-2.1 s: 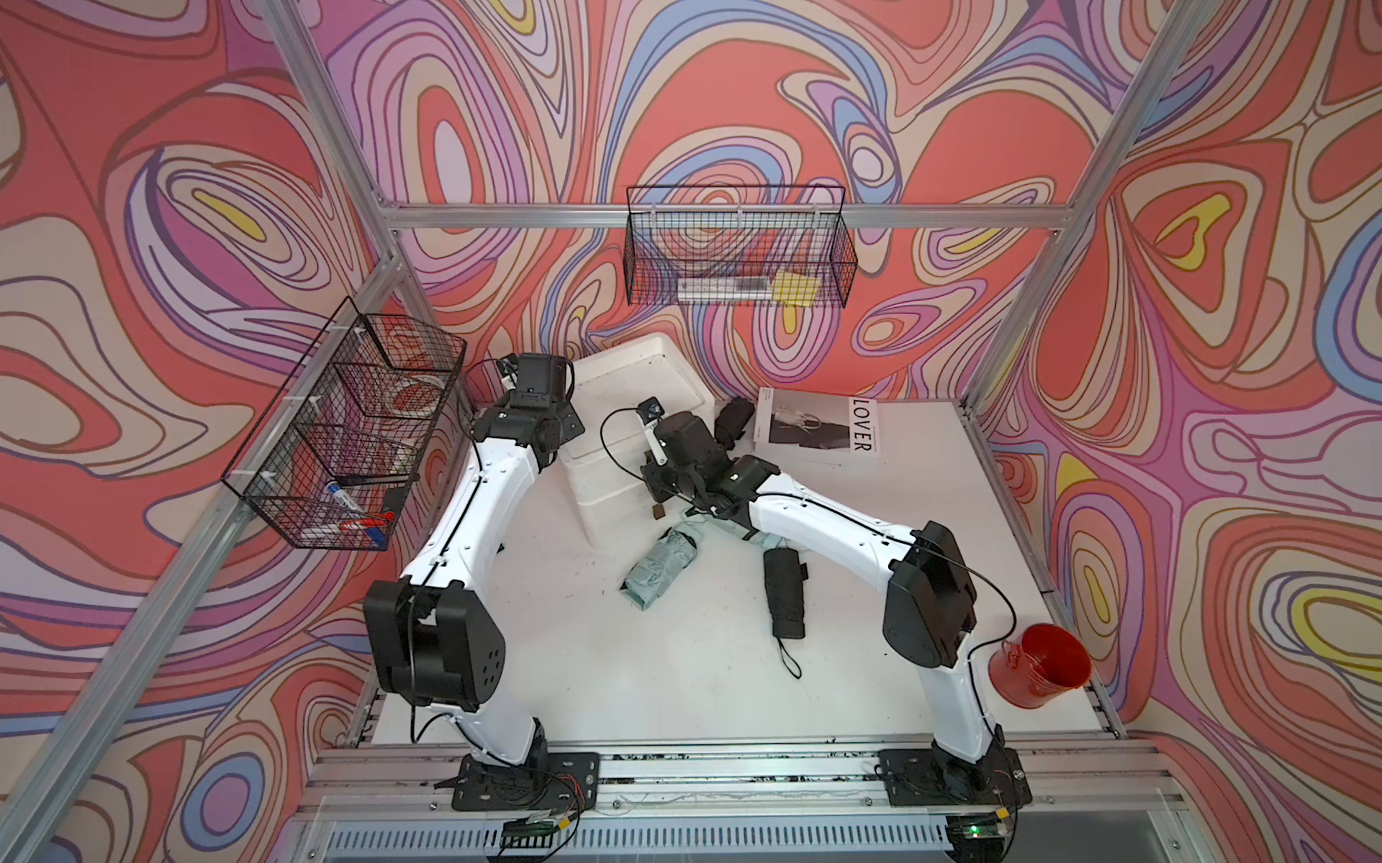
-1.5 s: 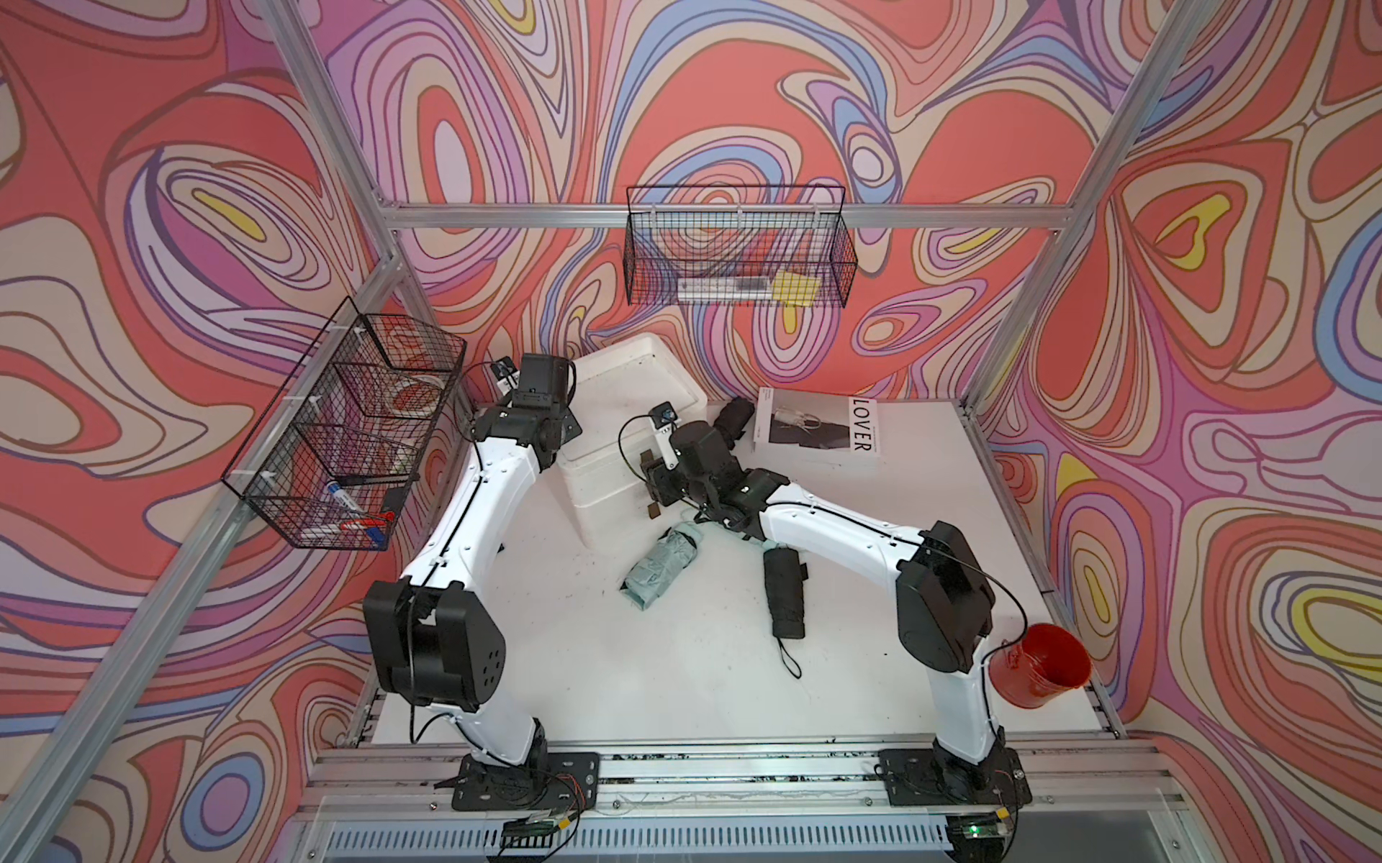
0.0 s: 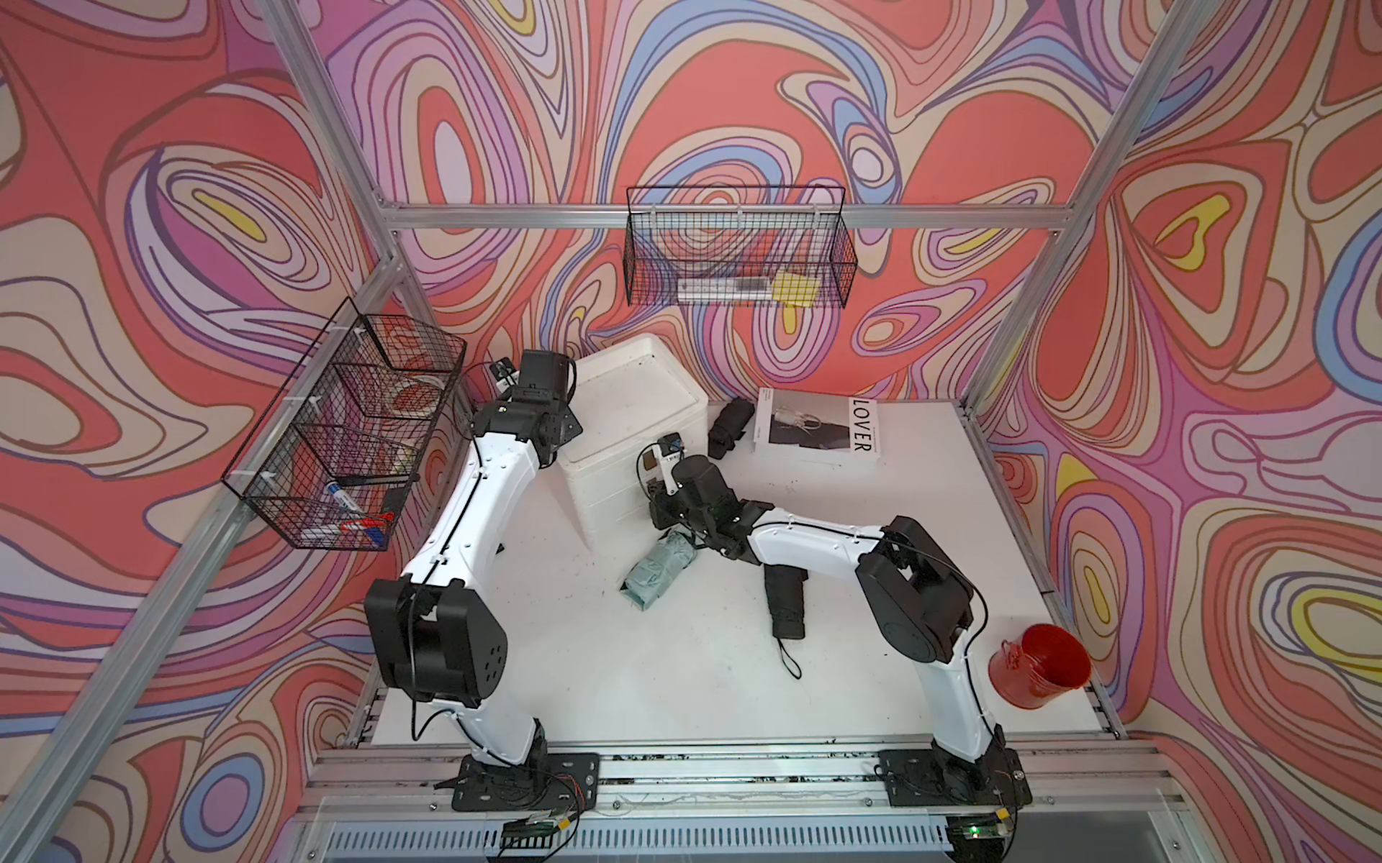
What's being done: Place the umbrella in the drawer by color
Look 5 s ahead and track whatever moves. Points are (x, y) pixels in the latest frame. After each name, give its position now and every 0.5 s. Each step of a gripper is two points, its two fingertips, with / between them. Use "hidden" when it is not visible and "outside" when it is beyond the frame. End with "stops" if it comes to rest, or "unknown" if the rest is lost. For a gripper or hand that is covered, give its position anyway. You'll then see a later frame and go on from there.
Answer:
white drawer with brown tab: (626, 462) (640, 483) (656, 510) (661, 520) stops
black folded umbrella: (784, 593) (784, 593) (784, 593) (784, 593) (784, 593) (780, 593) (779, 590) (782, 544) (758, 478) (728, 469) (717, 465)
robot's left gripper: (541, 436)/(551, 430) (541, 436)/(552, 430) (543, 436)/(553, 430) (542, 436)/(553, 431) (542, 436)/(554, 430) (550, 450)/(592, 435) (582, 419)/(623, 417) (638, 424)/(675, 437) (683, 447)/(712, 467) (710, 465)/(730, 480) (714, 466)/(719, 468)
robot's right gripper: (650, 487)/(652, 486) (671, 515)/(673, 515) (674, 547)/(676, 546) (679, 560)/(691, 555) (702, 549)/(735, 536) (772, 601)/(812, 596) (782, 598)/(785, 598) (801, 550)/(802, 550) (773, 488)/(774, 487) (754, 482)/(755, 481) (740, 498)/(753, 478)

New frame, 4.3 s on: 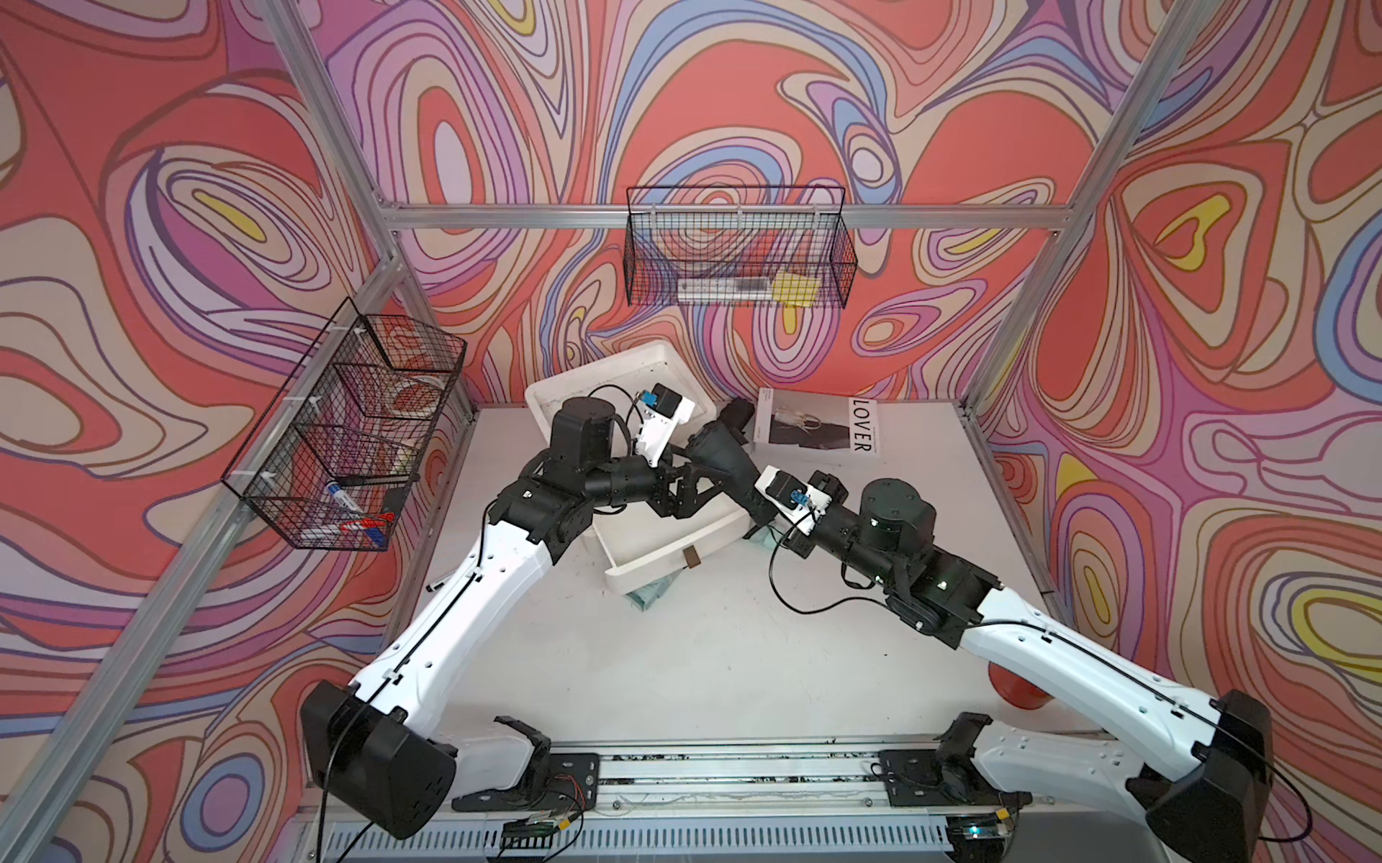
black folded umbrella: (732, 470) (721, 466) (660, 478) (661, 499) (690, 514) (683, 521) stops
black folded umbrella: (730, 427) (730, 427) (730, 427) (730, 427) (730, 427) (730, 427) (730, 427) (730, 425) (743, 428) (785, 407) (821, 415)
LOVER book: (818, 425) (818, 425) (818, 425) (818, 425) (818, 425) (818, 425) (818, 425) (818, 422) (830, 422) (891, 430) (906, 433)
robot's left gripper: (703, 461)/(729, 481) (710, 466)/(726, 475) (650, 471)/(660, 470) (652, 515)/(663, 510) (678, 524)/(713, 506) (614, 507)/(675, 496) (531, 523)/(605, 529) (539, 525)/(610, 538) (525, 526)/(598, 536) (513, 529)/(588, 536) (547, 527)/(617, 546)
robot's right gripper: (758, 483)/(759, 481) (747, 488)/(748, 487) (743, 506)/(774, 471) (754, 509)/(791, 482) (761, 479)/(808, 465) (740, 440)/(778, 449) (733, 424)/(758, 444) (724, 431)/(733, 442) (740, 434)/(742, 437) (796, 413)/(798, 416) (832, 425)/(836, 426)

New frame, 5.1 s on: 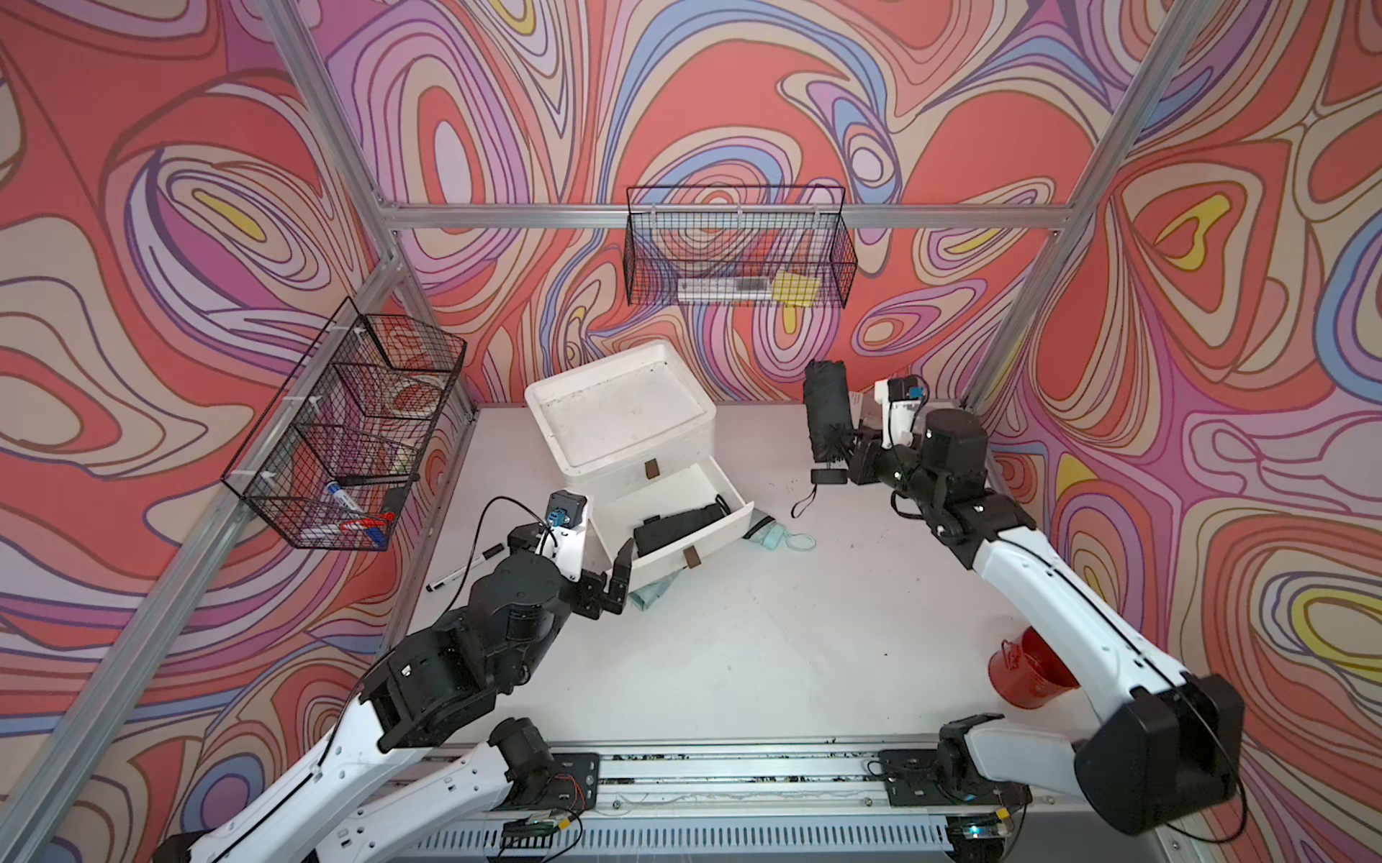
black folded umbrella: (827, 419) (762, 500) (749, 546) (735, 563) (714, 541) (692, 511) (657, 509) stops
robot's left gripper: (564, 519)/(633, 542) (637, 536)/(688, 573) (662, 550)/(705, 585) (693, 551)/(728, 582) (678, 546)/(691, 554) (669, 511)/(684, 517) (647, 496)/(679, 504) (611, 461)/(673, 464) (549, 428)/(608, 415) (527, 439)/(570, 420) (538, 446)/(558, 434)
robot's right gripper: (833, 434)/(838, 434) (787, 513)/(789, 506) (781, 548)/(781, 539) (766, 560)/(765, 551) (765, 569)/(772, 497) (774, 520)/(816, 471) (765, 502)/(810, 472) (745, 506)/(789, 485) (733, 536)/(768, 522) (701, 570)/(731, 554) (677, 573)/(705, 560)

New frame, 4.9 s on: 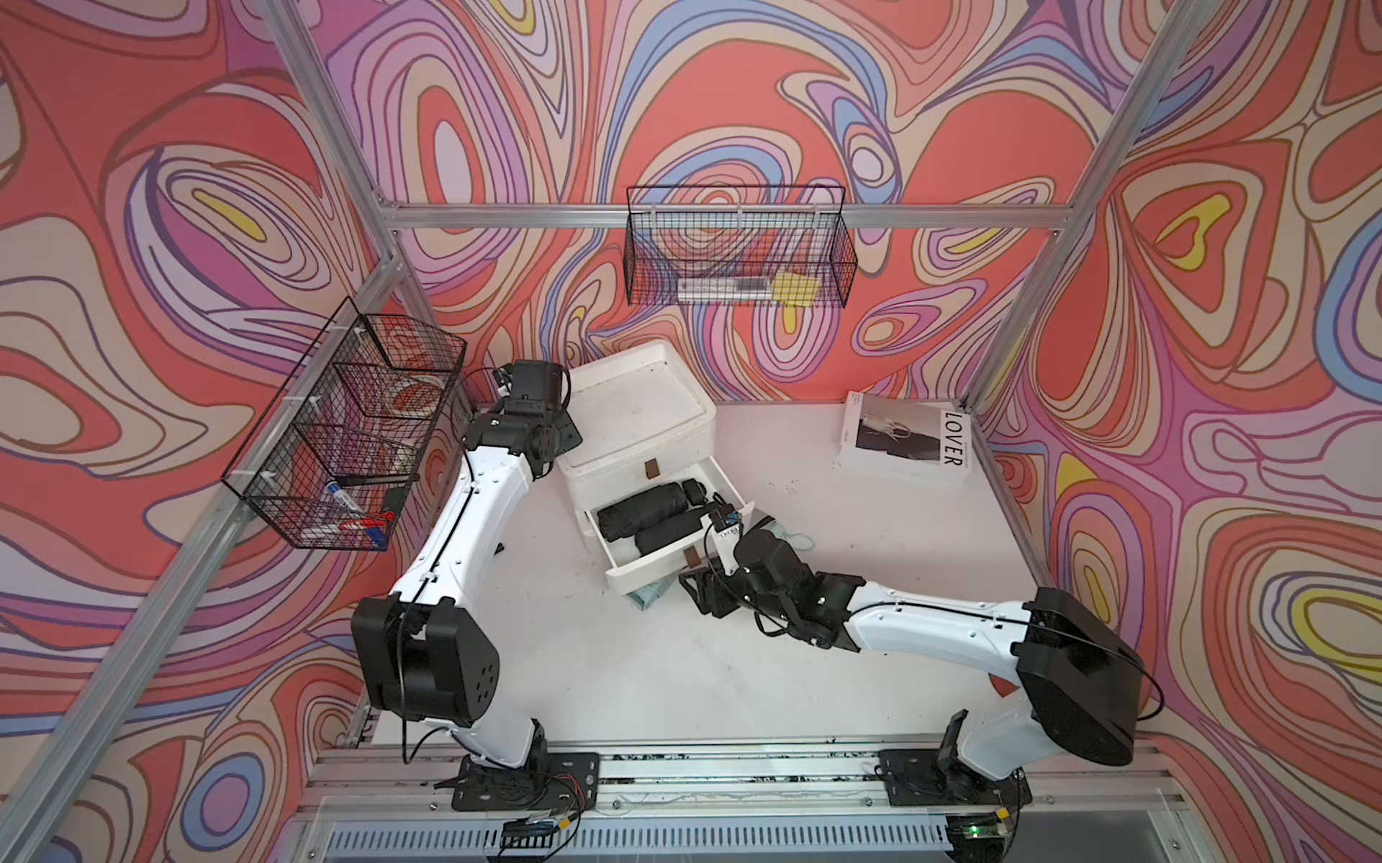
white drawer with brown tab: (661, 520) (663, 520) (656, 510) (637, 479) stops
white drawer with brown tab: hidden hidden hidden (637, 496) (635, 496) (635, 496) (633, 494) (631, 493) (634, 500) (648, 524) (661, 544)
mint green folded umbrella: (661, 565) (661, 565) (661, 565) (661, 565) (661, 565) (661, 565) (657, 569) (656, 570) (655, 571) (663, 586) (674, 613)
mint green folded umbrella: (743, 522) (743, 522) (743, 522) (743, 522) (743, 522) (743, 522) (743, 522) (743, 522) (747, 523) (771, 537) (788, 548)
robot's right gripper: (680, 578)/(709, 564) (681, 560)/(700, 551) (680, 544)/(683, 543) (652, 502)/(656, 500) (635, 522)/(662, 507) (652, 512)/(672, 504) (645, 521)/(659, 520) (648, 517)/(654, 518) (655, 521)/(656, 521) (680, 552)/(681, 552) (693, 581)/(694, 581)

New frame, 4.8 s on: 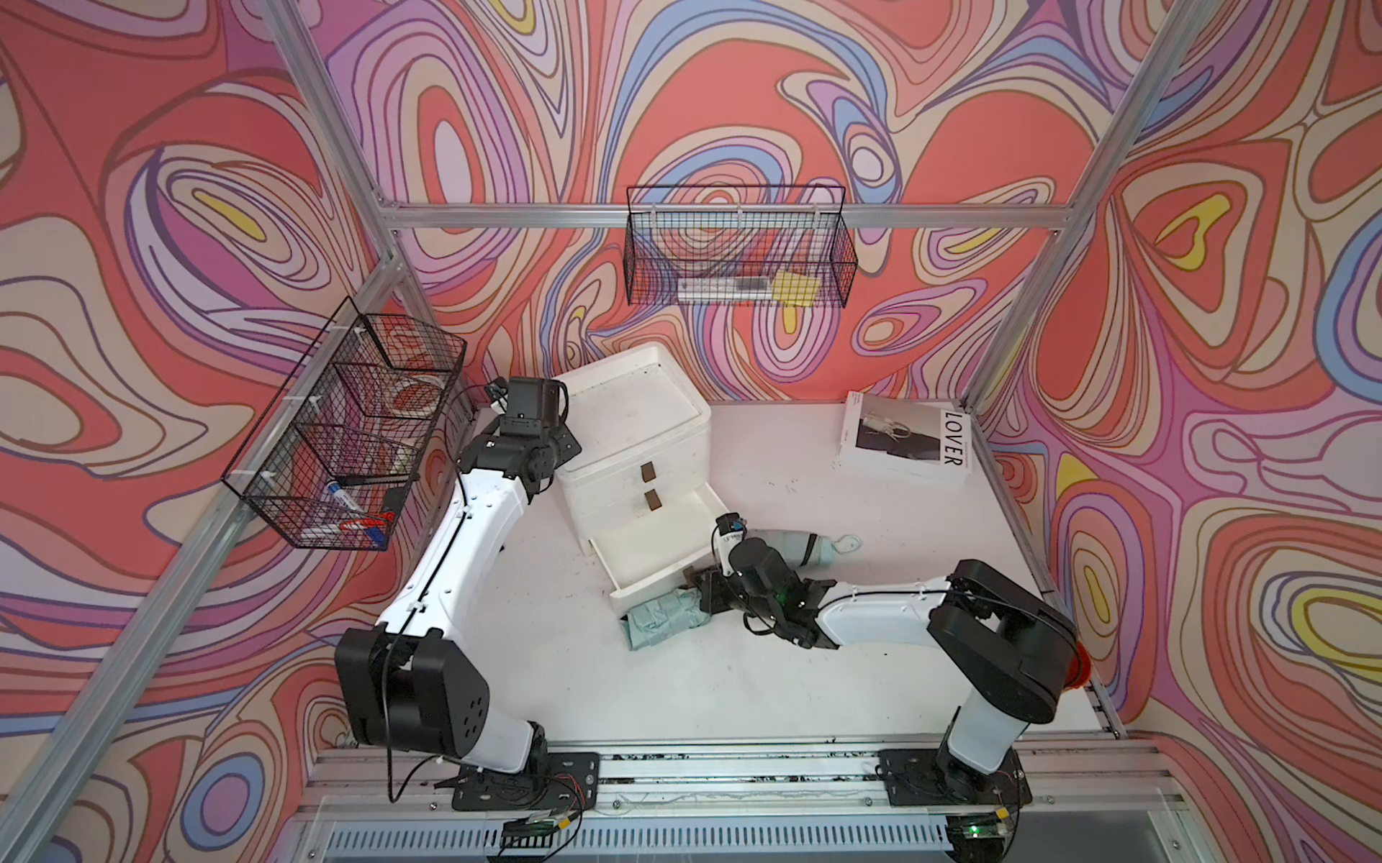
mint green folded umbrella: (674, 613) (675, 613) (675, 614) (676, 615) (676, 617) (676, 621) (676, 623) (681, 621) (696, 605) (711, 584) (716, 594)
robot's left gripper: (542, 450)/(553, 443) (544, 450)/(556, 444) (547, 453)/(580, 440) (591, 586)/(629, 583) (562, 604)/(606, 602) (562, 603)/(606, 603) (562, 603)/(606, 603) (563, 603)/(606, 603) (592, 594)/(633, 598) (660, 582)/(692, 590) (667, 589)/(704, 603)
robot's right gripper: (691, 577)/(692, 577) (697, 582)/(701, 581) (722, 566)/(752, 551) (723, 609)/(753, 575) (684, 632)/(693, 584) (697, 652)/(696, 606) (702, 655)/(703, 609) (701, 639)/(701, 622) (728, 603)/(727, 594) (735, 580)/(734, 570) (740, 590)/(738, 581)

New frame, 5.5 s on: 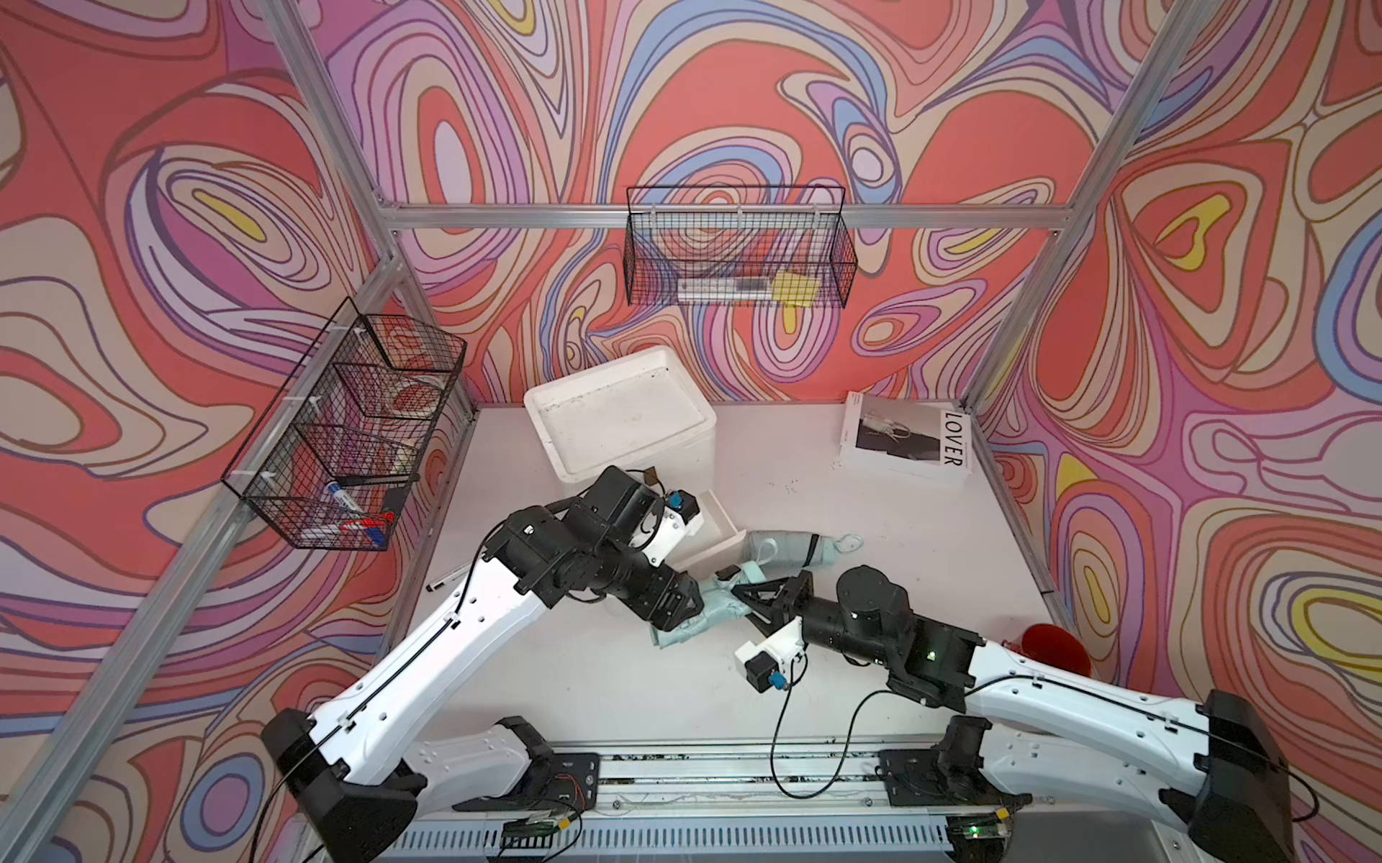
mint green folded umbrella: (708, 604) (703, 605) (691, 561) (678, 536) (666, 540) stops
robot's left gripper: (662, 580)/(700, 608) (670, 592)/(711, 627) (685, 598)/(697, 607) (677, 523)/(691, 536) (661, 531)/(674, 545) (647, 533)/(672, 562) (653, 486)/(694, 515) (622, 464)/(682, 485) (597, 456)/(661, 467) (602, 458)/(666, 469) (607, 460)/(670, 470)
robot's right gripper: (736, 601)/(735, 592) (732, 605)/(731, 595) (731, 596)/(731, 576) (750, 603)/(784, 544) (761, 592)/(807, 541) (761, 586)/(808, 538) (763, 549)/(818, 522) (783, 515)/(829, 534) (788, 527)/(811, 561) (802, 540)/(810, 562) (817, 544)/(819, 550)

